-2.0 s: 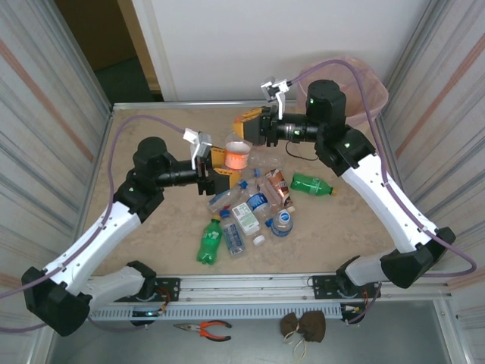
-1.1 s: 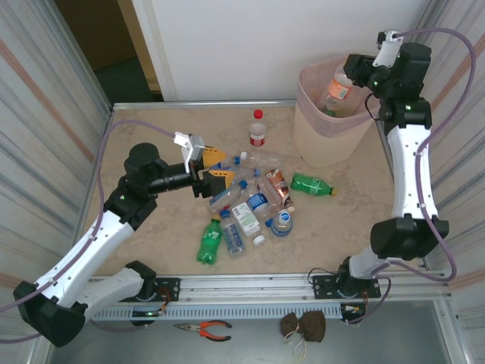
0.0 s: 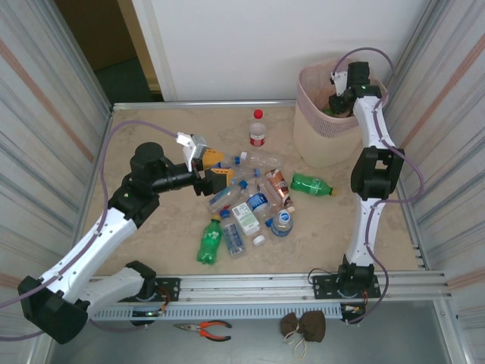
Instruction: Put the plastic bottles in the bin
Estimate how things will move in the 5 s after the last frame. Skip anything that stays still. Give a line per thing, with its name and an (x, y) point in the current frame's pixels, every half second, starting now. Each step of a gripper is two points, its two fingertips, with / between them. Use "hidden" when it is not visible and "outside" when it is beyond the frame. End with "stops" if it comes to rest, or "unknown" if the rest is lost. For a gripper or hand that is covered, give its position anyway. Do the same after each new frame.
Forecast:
robot's left gripper: (224, 158)/(234, 174) (223, 157)/(233, 172) (220, 158)/(231, 172) (219, 161)/(230, 174) (218, 163)/(228, 176) (218, 162)/(229, 175) (218, 164)/(229, 177) (219, 170)/(230, 181) stops
robot's right gripper: (334, 105)/(341, 103) (332, 114)/(342, 111) (330, 113)/(345, 109) (335, 92)/(352, 87) (330, 100)/(349, 95) (293, 159)/(308, 152) (278, 206)/(294, 203) (282, 215)/(299, 215) (278, 215)/(292, 214) (278, 215)/(290, 215) (280, 216)/(288, 216)

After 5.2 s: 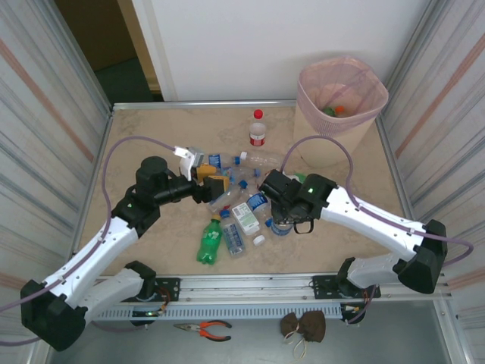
water bottle with light blue label: (282, 223) (296, 180) (314, 113) (344, 88) (344, 104) (341, 112) hidden hidden hidden hidden hidden
robot's left gripper: (217, 170)/(228, 181) (214, 169)/(226, 179) (211, 166)/(224, 176) (207, 164)/(221, 174) (207, 162)/(221, 171) (205, 159)/(219, 168) (202, 158)/(216, 166) (203, 158)/(217, 166) (201, 158)/(215, 166) (205, 188)/(221, 193) (197, 230)/(215, 234)
robot's right gripper: (280, 215)/(288, 214) (302, 179)/(310, 180) (327, 108)/(335, 110) (361, 78)/(367, 82) (351, 104)/(357, 107) (343, 105)/(348, 108) (340, 101)/(349, 106) (338, 97)/(351, 103) (338, 83)/(351, 89) (315, 92)/(331, 96) (302, 123)/(318, 125)

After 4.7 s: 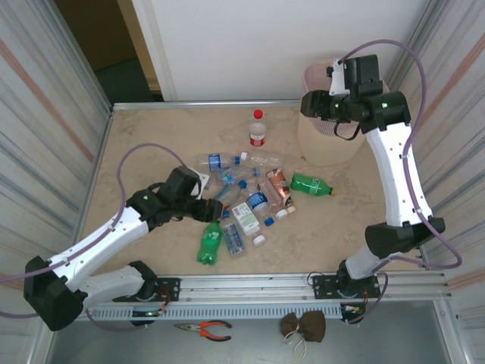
green bottle with yellow cap: (210, 241) (209, 242) (209, 243) (208, 242) (206, 239) (210, 211) (233, 178) (247, 169) (257, 168) (257, 167) (266, 156)
robot's left gripper: (203, 204)/(220, 209) (194, 242)/(213, 246) (195, 254)/(215, 258) (196, 260)/(214, 264) (196, 258)/(211, 261) (201, 233)/(216, 236) (234, 189)/(243, 200) (257, 178)/(261, 194) (259, 179)/(263, 195) (259, 179)/(263, 195) (255, 172)/(261, 194)
robot's right gripper: (306, 106)/(322, 108) (303, 127)/(320, 129) (305, 129)/(321, 131) (304, 129)/(321, 132) (304, 129)/(321, 132) (300, 128)/(315, 130) (287, 124)/(299, 122) (264, 143)/(269, 130) (258, 144)/(261, 137) (258, 142)/(260, 136) (260, 135)/(264, 129)

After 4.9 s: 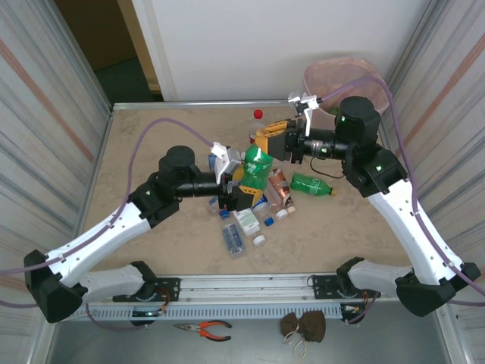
green bottle with yellow cap: (257, 165) (303, 119) (341, 91) (348, 97) (341, 108) (335, 111) (335, 111) hidden hidden hidden (335, 111)
robot's left gripper: (256, 173)/(262, 194) (248, 170)/(256, 192) (244, 168)/(253, 191) (245, 169)/(254, 188) (240, 162)/(250, 180) (237, 160)/(247, 177) (236, 159)/(247, 176) (232, 160)/(244, 172) (223, 178)/(240, 181) (222, 213)/(244, 212) (220, 241)/(243, 239)
robot's right gripper: (258, 139)/(261, 133) (304, 89)/(310, 87) (360, 54)/(369, 54) (340, 73)/(348, 68) (325, 106)/(330, 100) (318, 113)/(327, 101) (316, 109)/(328, 95) (327, 92)/(345, 82) (336, 100)/(355, 105) (334, 122)/(351, 131) (333, 127)/(349, 136)

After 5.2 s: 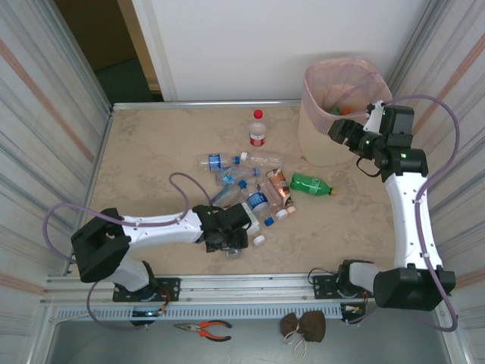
clear bottle with blue cap: (230, 235) (227, 235) (226, 235) (226, 235) (231, 219) (236, 206) (240, 194) (245, 183) (246, 181) (257, 162) (304, 119)
robot's left gripper: (220, 246)/(242, 244) (219, 253)/(238, 252) (220, 257)/(237, 257) (220, 257)/(235, 257) (225, 244)/(239, 246) (241, 207)/(251, 215) (244, 192)/(249, 207) (256, 193)/(258, 210) (257, 194)/(258, 211) (250, 181)/(255, 207) (242, 177)/(250, 202)
robot's right gripper: (333, 129)/(349, 138) (332, 133)/(348, 142) (331, 138)/(347, 147) (331, 138)/(347, 147) (325, 140)/(342, 148) (295, 144)/(308, 141) (265, 177)/(270, 155) (237, 186)/(238, 165) (237, 183)/(237, 168) (244, 167)/(248, 153) (313, 85)/(325, 84)

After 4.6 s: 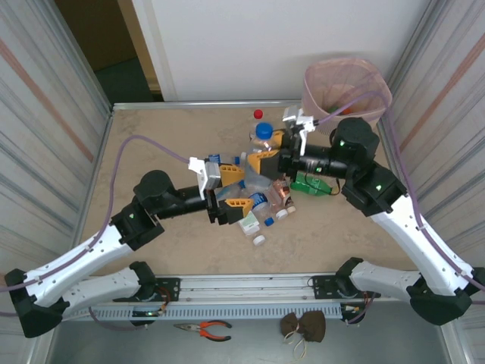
clear bottle with blue cap: (260, 158) (315, 109) (345, 79) (336, 84) (331, 99) (329, 105) stops
robot's left gripper: (246, 177)/(253, 203) (242, 177)/(250, 202) (242, 178)/(250, 203) (241, 178)/(250, 202) (237, 174)/(247, 196) (238, 176)/(249, 197) (234, 175)/(248, 192) (221, 171)/(237, 181) (215, 182)/(231, 191) (213, 194)/(228, 206) (214, 199)/(227, 210)
robot's right gripper: (251, 155)/(256, 143) (326, 75)/(337, 77) (353, 62)/(358, 74) (339, 74)/(341, 87) (332, 96)/(333, 108) (332, 96)/(334, 117) (343, 84)/(345, 107) (348, 70)/(358, 92) (349, 82)/(368, 98) (346, 105)/(365, 119) (345, 109)/(364, 123)

